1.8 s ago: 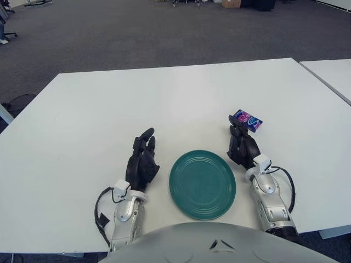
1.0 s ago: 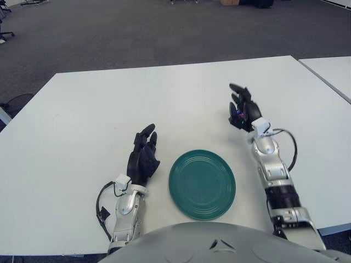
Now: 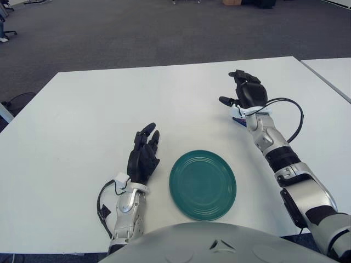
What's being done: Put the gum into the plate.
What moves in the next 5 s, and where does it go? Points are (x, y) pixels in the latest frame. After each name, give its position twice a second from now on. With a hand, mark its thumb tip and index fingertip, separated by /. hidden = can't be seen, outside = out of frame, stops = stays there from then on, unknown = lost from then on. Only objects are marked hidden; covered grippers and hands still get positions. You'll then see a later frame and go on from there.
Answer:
blue and pink gum pack: (248, 121) (248, 121) (248, 120) (249, 119) (250, 119) (250, 119) (251, 119) (254, 120) (257, 122) (265, 124) (273, 124)
right robot hand: (220, 99)/(229, 74) (225, 113)/(235, 92) (229, 121)/(240, 103) (232, 119)/(244, 103) (235, 119)/(247, 104) (238, 122)/(248, 107) (241, 126)/(248, 109) (243, 128)/(250, 111) (245, 129)/(253, 112) (252, 131)/(260, 113) (260, 130)/(268, 114)

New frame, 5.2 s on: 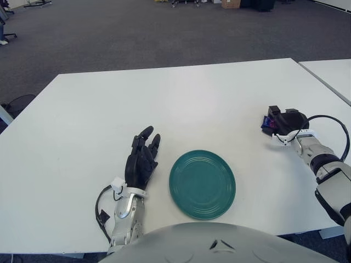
blue and pink gum pack: (276, 124) (255, 114) (234, 105) (221, 131) (207, 157) (194, 183) (194, 183) (195, 183) (195, 178) stops
right robot hand: (263, 130)/(270, 113) (245, 124)/(247, 103) (227, 118)/(223, 92) (219, 144)/(208, 119) (212, 170)/(192, 147) (205, 196)/(177, 174) (205, 196)/(177, 175) (206, 196)/(178, 175) (206, 192)/(178, 171) (208, 191)/(180, 166) (208, 190)/(175, 160)

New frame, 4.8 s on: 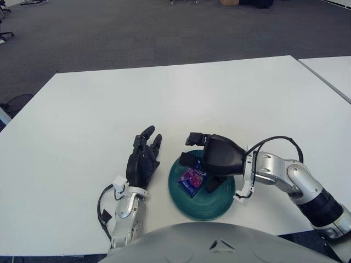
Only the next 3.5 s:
left robot hand: (159, 162)/(154, 127) (159, 164)/(152, 128) (159, 165)/(152, 128) (159, 167)/(152, 129) (159, 168)/(148, 128) (159, 169)/(145, 128) (156, 170)/(143, 129) (159, 171)/(146, 129)
right robot hand: (208, 190)/(179, 163) (209, 190)/(169, 156) (212, 185)/(173, 145) (213, 139)/(200, 105) (226, 147)/(225, 110) (241, 148)/(247, 110) (238, 154)/(247, 116) (237, 153)/(245, 116)

